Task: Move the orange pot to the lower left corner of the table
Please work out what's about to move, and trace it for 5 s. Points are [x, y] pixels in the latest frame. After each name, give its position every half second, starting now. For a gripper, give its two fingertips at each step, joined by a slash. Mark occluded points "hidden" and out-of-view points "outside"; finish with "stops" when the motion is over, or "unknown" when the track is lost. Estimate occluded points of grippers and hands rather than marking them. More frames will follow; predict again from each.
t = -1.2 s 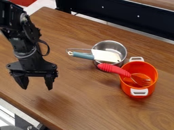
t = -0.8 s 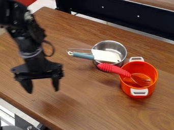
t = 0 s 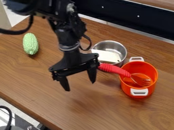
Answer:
orange pot with white handles: [139, 78] [139, 78] [139, 78] [139, 78] [139, 78] [139, 78] [138, 78] [137, 80] [132, 80] [125, 76] [93, 76]
fork with red handle: [124, 74] [124, 74] [124, 74] [124, 74] [124, 74] [124, 74] [124, 74] [124, 74] [120, 73] [114, 68] [85, 68]
black robot gripper: [68, 91]/[93, 83] [89, 92]/[112, 81] [100, 93]/[122, 80] [107, 94]/[128, 81] [111, 97]/[133, 84] [110, 97]/[132, 86] [108, 95]/[130, 86] [109, 93]/[126, 86] [111, 91]/[119, 87] [105, 86]/[112, 83] [72, 83]/[79, 83]

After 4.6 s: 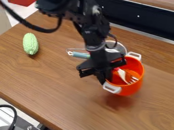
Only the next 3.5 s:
orange pot with white handles: [124, 75] [85, 77] [54, 75] [31, 73] [30, 70] stops
fork with red handle: [112, 67] [78, 68] [49, 66] [27, 64] [25, 63] stops
black robot gripper: [104, 85]/[110, 82] [64, 83]/[71, 83] [33, 80]/[41, 81] [11, 76]/[18, 78] [9, 75]/[19, 75] [3, 73]/[23, 71] [0, 65]/[21, 65] [18, 70]/[43, 65]

